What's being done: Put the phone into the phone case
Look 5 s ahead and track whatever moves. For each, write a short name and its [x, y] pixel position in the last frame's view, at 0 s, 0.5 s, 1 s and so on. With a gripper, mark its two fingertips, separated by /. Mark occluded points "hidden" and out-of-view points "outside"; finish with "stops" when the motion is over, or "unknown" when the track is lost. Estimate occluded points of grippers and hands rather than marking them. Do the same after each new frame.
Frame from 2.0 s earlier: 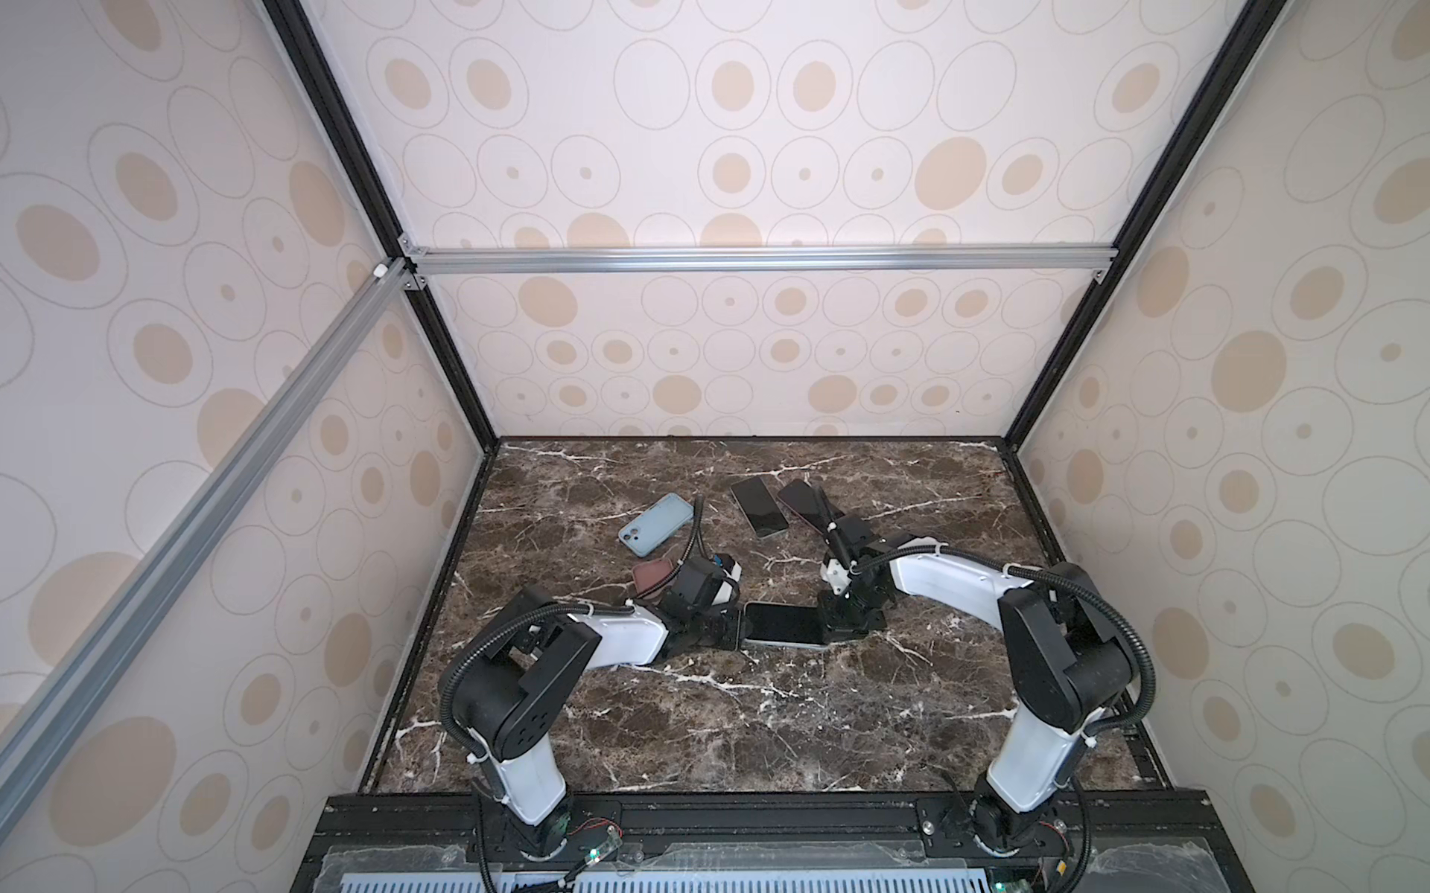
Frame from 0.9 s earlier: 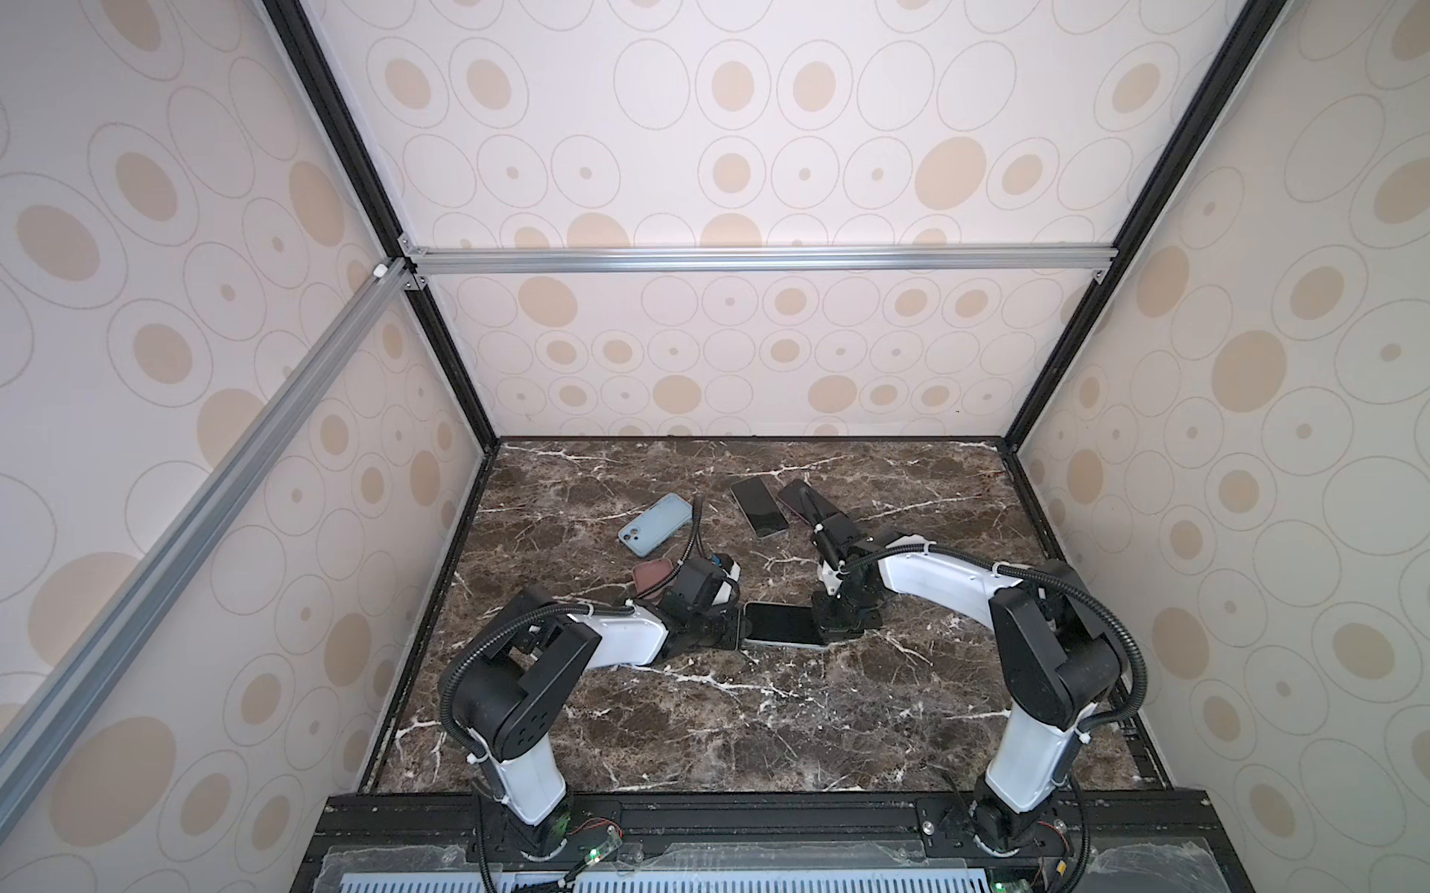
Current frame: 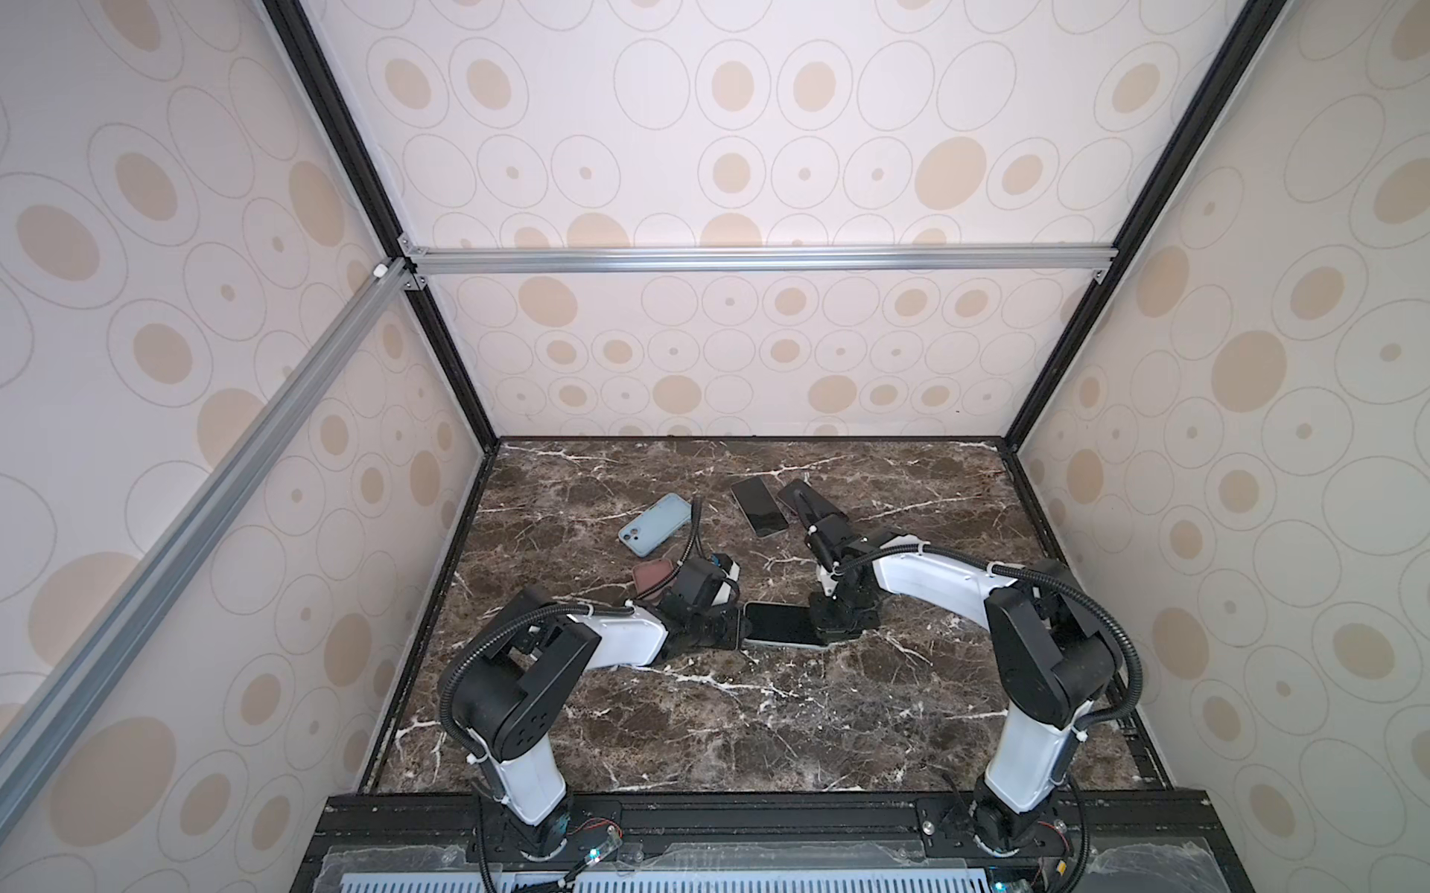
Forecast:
robot's left gripper: [746, 634]/[752, 635] [746, 635]/[752, 635] [746, 633]/[753, 634] [743, 632]/[759, 633] [741, 622]/[757, 623] [744, 619]/[755, 619] [745, 619]/[755, 619] [745, 618]/[754, 619] [733, 620]/[745, 621] [691, 610]/[738, 610] [631, 597]/[684, 591]
robot's right gripper: [826, 647]/[829, 646] [826, 648]/[830, 647] [825, 646]/[830, 646] [823, 641]/[833, 639] [830, 629]/[840, 628] [829, 616]/[837, 616] [825, 619]/[832, 619] [825, 619]/[831, 619] [821, 620]/[844, 614] [803, 618]/[829, 587] [796, 633]/[811, 588]

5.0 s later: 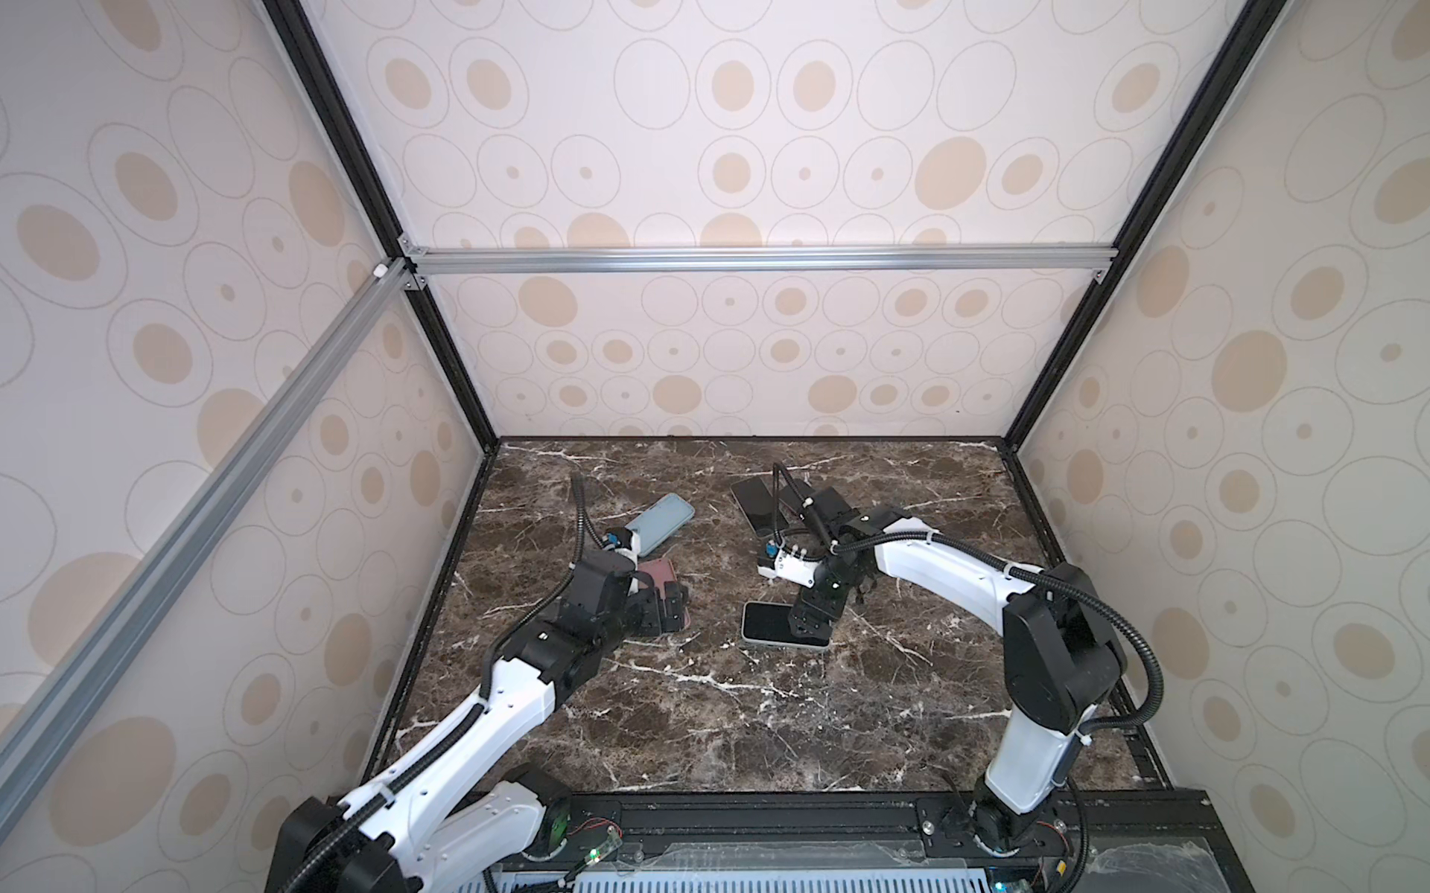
phone in light grey case: [786, 625] [786, 625] [786, 625] [786, 618] [822, 591] [858, 564] [900, 558] [904, 549] [896, 549] stops
robot's left gripper: [631, 597]/[684, 591] [598, 607]/[654, 595] [588, 614]/[644, 601] [586, 613]/[643, 601] [591, 612]/[647, 600] [606, 607]/[660, 599] [615, 607]/[670, 603] stops
robot's right gripper: [796, 633]/[811, 588] [794, 650]/[800, 603] [793, 649]/[798, 602] [791, 638]/[797, 602] [794, 628]/[812, 599] [837, 573]/[870, 560] [886, 561]/[924, 558] [887, 553]/[922, 552] [878, 554]/[912, 554] stops

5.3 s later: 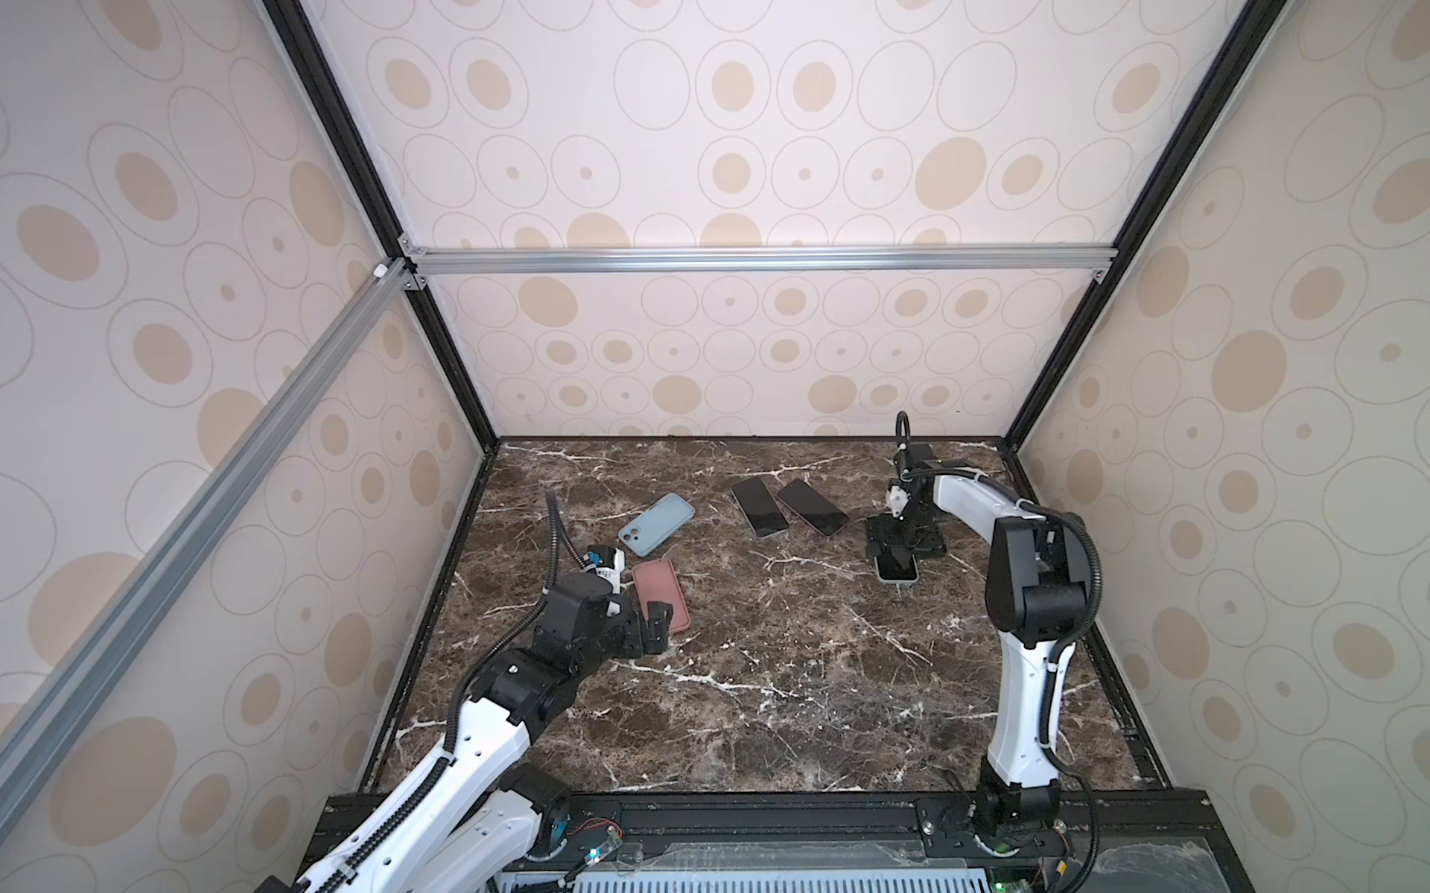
pink phone case: [661, 596] [661, 596] [661, 596] [663, 597] [666, 598] [668, 598] [705, 598] [741, 606] [766, 638] [776, 649] [785, 659]
robot's left gripper: [615, 611]/[670, 608] [616, 619]/[667, 614] [626, 611]/[659, 606] [634, 608]/[655, 605] [641, 612]/[653, 611] [650, 610]/[650, 610] [678, 597]/[678, 597] [713, 601]/[713, 601] [747, 635]/[747, 635] [765, 651]/[768, 655] [752, 621]/[786, 651]
robot's right gripper: [869, 555]/[914, 557] [882, 552]/[928, 554] [867, 579]/[905, 582] [837, 592]/[872, 588] [830, 590]/[864, 581] [831, 593]/[865, 584] [836, 599]/[871, 591] [844, 612]/[878, 606] [851, 617]/[880, 614] [850, 626]/[879, 625] [840, 634]/[867, 631]

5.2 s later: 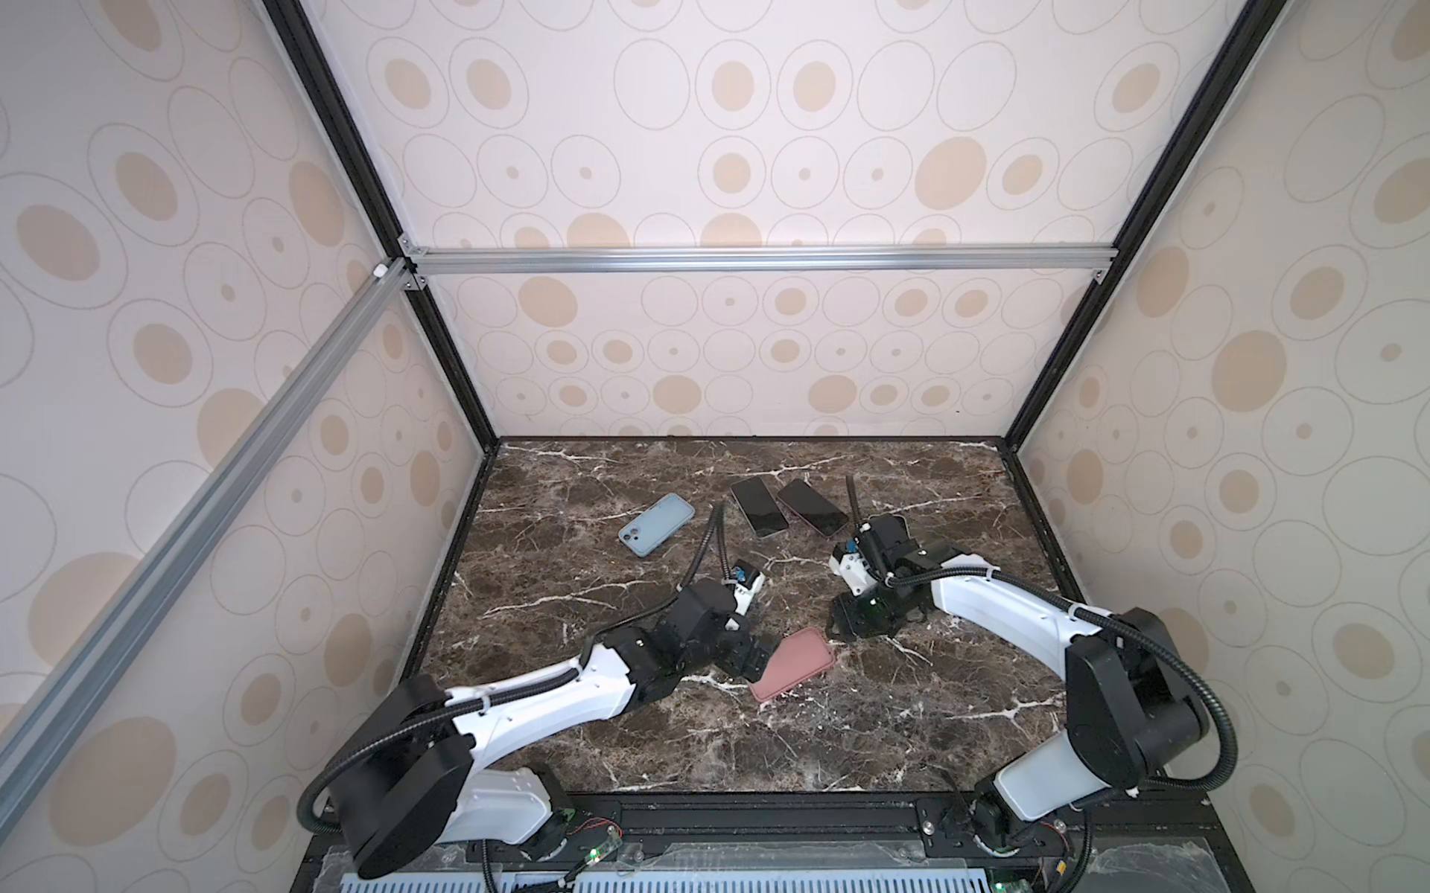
robot's left gripper: [731, 613]/[779, 640] [664, 639]/[717, 643] [652, 644]/[706, 646] [652, 640]/[707, 643] [656, 642]/[710, 648] [658, 642]/[712, 650] [659, 642]/[713, 650] [657, 634]/[711, 642] [669, 618]/[723, 630] stops
robot's right gripper: [829, 633]/[853, 629] [819, 641]/[835, 636] [816, 639]/[826, 637] [822, 637]/[824, 636] [825, 636]/[825, 636] [829, 637]/[833, 638] [818, 632]/[860, 633] [806, 577]/[852, 561] [809, 534]/[850, 513] stops

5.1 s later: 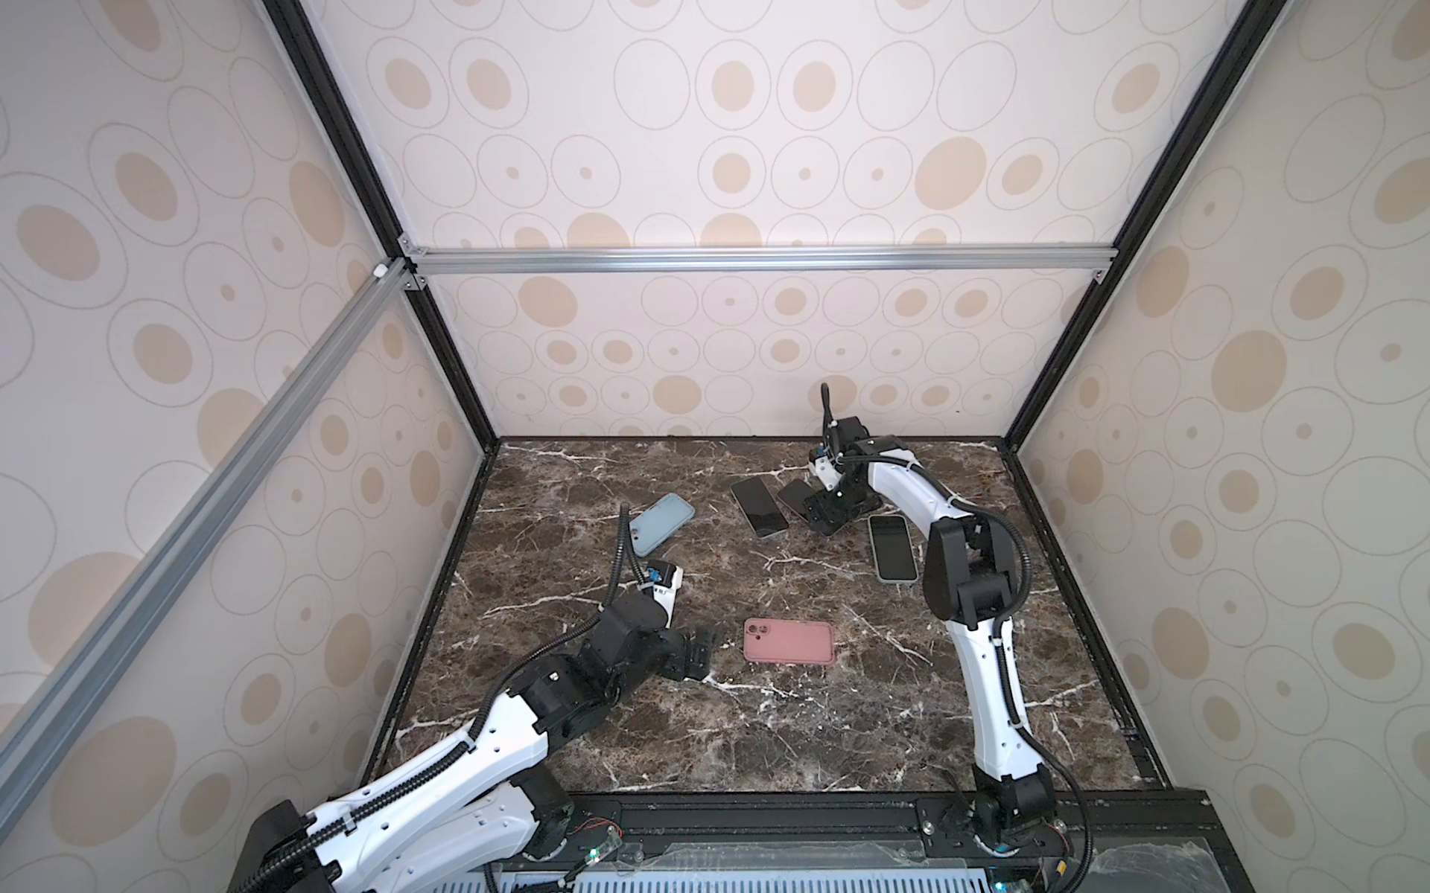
bare black phone: [813, 507] [811, 507] [806, 507] [804, 507] [804, 507] [804, 507] [804, 507] [808, 513] [840, 561] [859, 600] [862, 616]
robot's right gripper: [811, 526]/[849, 511] [810, 531]/[845, 517] [811, 532]/[839, 522] [813, 543]/[842, 535] [797, 533]/[831, 522] [792, 526]/[826, 516] [789, 524]/[822, 513] [792, 525]/[821, 516] [827, 577]/[859, 567] [847, 628]/[881, 620] [843, 627]/[884, 619]

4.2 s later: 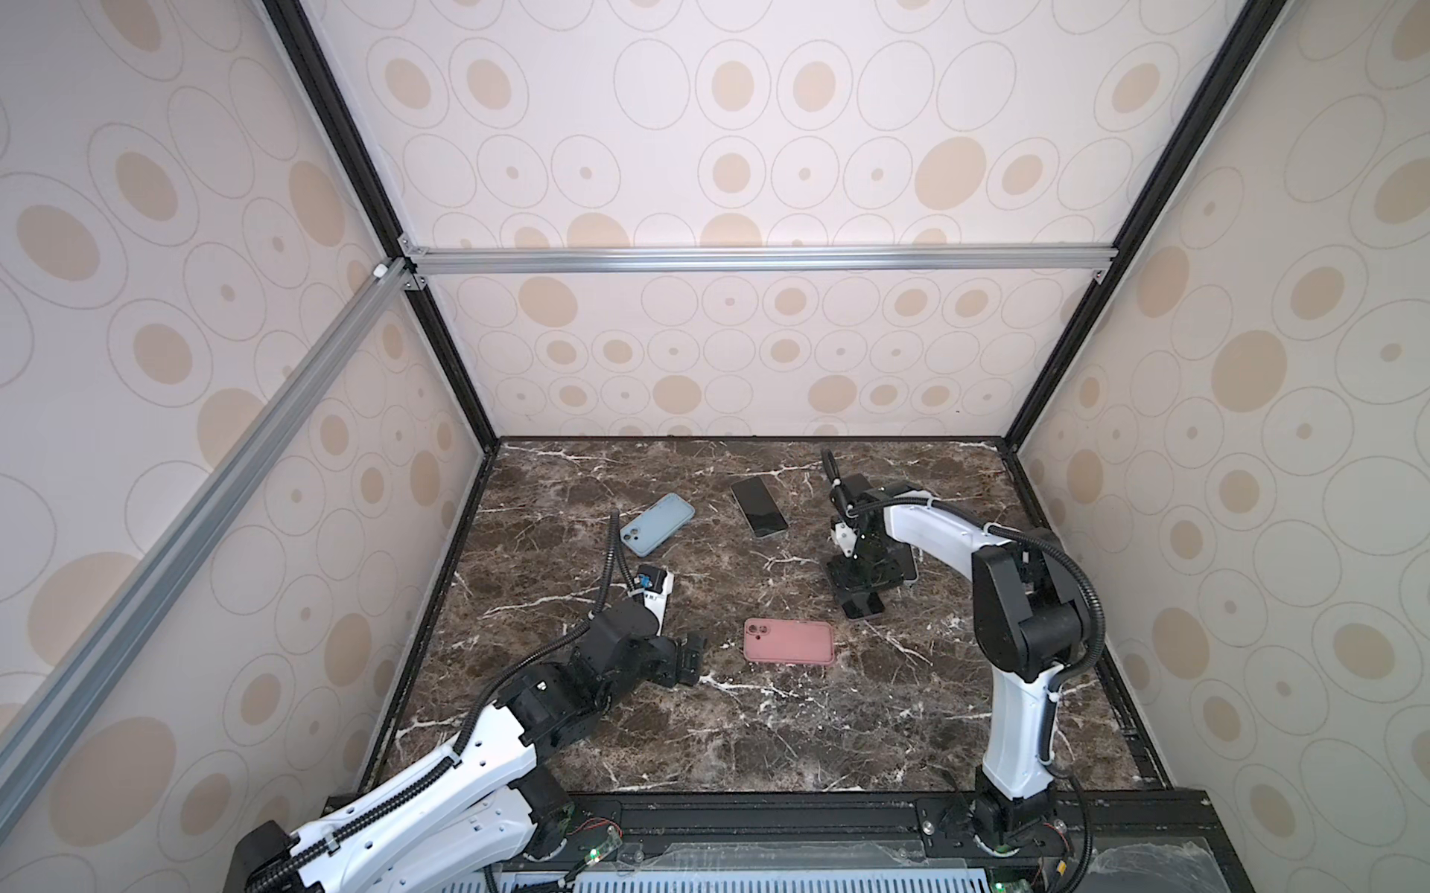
bare black phone: [856, 585] [861, 610] [862, 616] [862, 616] [862, 616] [862, 618] [844, 608] [814, 616] [784, 625] [778, 624] [772, 623]
robot's left gripper: [652, 622]/[708, 634] [659, 621]/[714, 634] [659, 621]/[714, 634] [659, 621]/[714, 634] [662, 621]/[716, 633] [664, 621]/[718, 631] [697, 618]/[745, 629] [721, 601]/[753, 609] [730, 606]/[751, 609] [737, 603]/[749, 604] [744, 603]/[745, 603]
robot's right gripper: [839, 602]/[872, 593] [846, 631]/[883, 622] [841, 621]/[883, 613] [838, 614]/[878, 607] [839, 614]/[876, 608] [844, 620]/[880, 614] [818, 613]/[851, 602] [783, 624]/[811, 604] [765, 631]/[792, 605] [756, 632]/[782, 603] [753, 632]/[778, 600]

